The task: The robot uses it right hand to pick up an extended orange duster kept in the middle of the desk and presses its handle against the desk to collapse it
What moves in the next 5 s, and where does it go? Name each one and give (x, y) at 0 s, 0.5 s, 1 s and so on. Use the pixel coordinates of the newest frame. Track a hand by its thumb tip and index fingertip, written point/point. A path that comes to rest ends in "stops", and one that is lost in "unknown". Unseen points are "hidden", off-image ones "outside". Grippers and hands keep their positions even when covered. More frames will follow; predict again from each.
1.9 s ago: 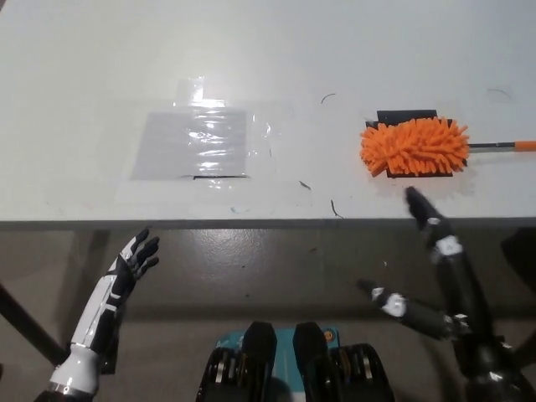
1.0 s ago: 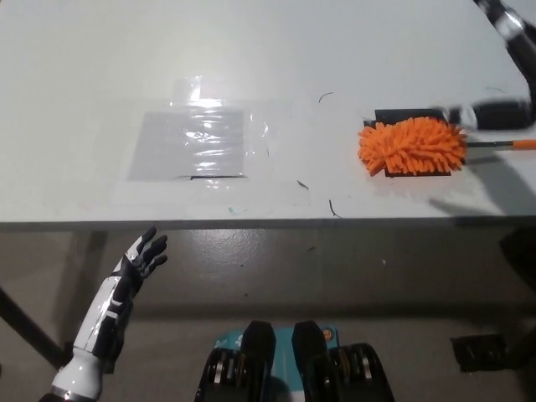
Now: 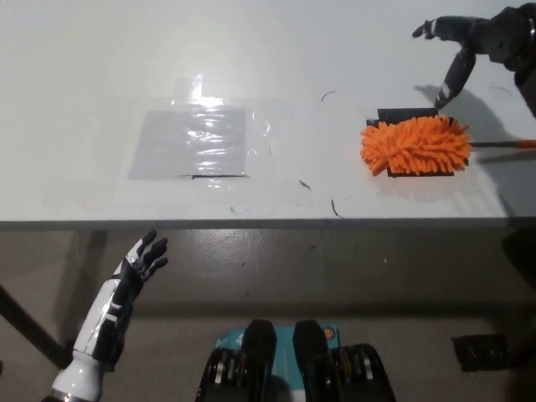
orange duster with telescopic handle: (430, 147) (430, 147) (430, 147) (430, 147) (430, 150) (429, 141) (431, 135) (448, 69) hidden hidden (414, 10)
right robot hand: (438, 106)/(414, 34) (430, 126)/(403, 60) (429, 144)/(399, 82) (424, 170)/(390, 109) (418, 184)/(398, 123) (405, 159)/(401, 107) (405, 146)/(412, 99) (431, 82)/(439, 35) outside outside (425, 0)/(454, 0)

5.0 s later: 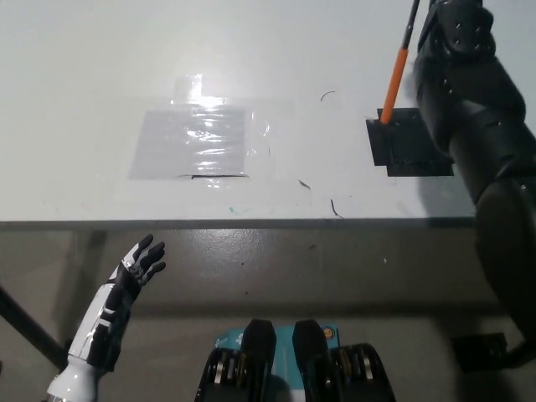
orange duster with telescopic handle: (414, 10) (410, 32) (412, 55) (395, 71) (379, 74) (400, 67) (421, 41) (405, 70) (380, 106) (375, 111) (375, 111)
left robot hand: (151, 236)/(162, 244) (148, 234)/(162, 243) (150, 234)/(162, 243) (150, 234)/(162, 242) (150, 235)/(162, 243) (143, 237)/(156, 246) (141, 238)/(155, 247) (143, 244)/(156, 252) (144, 254)/(157, 262) (147, 242)/(160, 249) (149, 235)/(161, 243)
right robot hand: (425, 0)/(454, 0) (413, 0)/(446, 0) (404, 0)/(444, 0) (379, 46)/(422, 39) (362, 57)/(404, 48) (378, 55)/(422, 34) (394, 50)/(417, 9) (384, 86)/(388, 29) (382, 120)/(380, 54) outside (411, 123)/(435, 23)

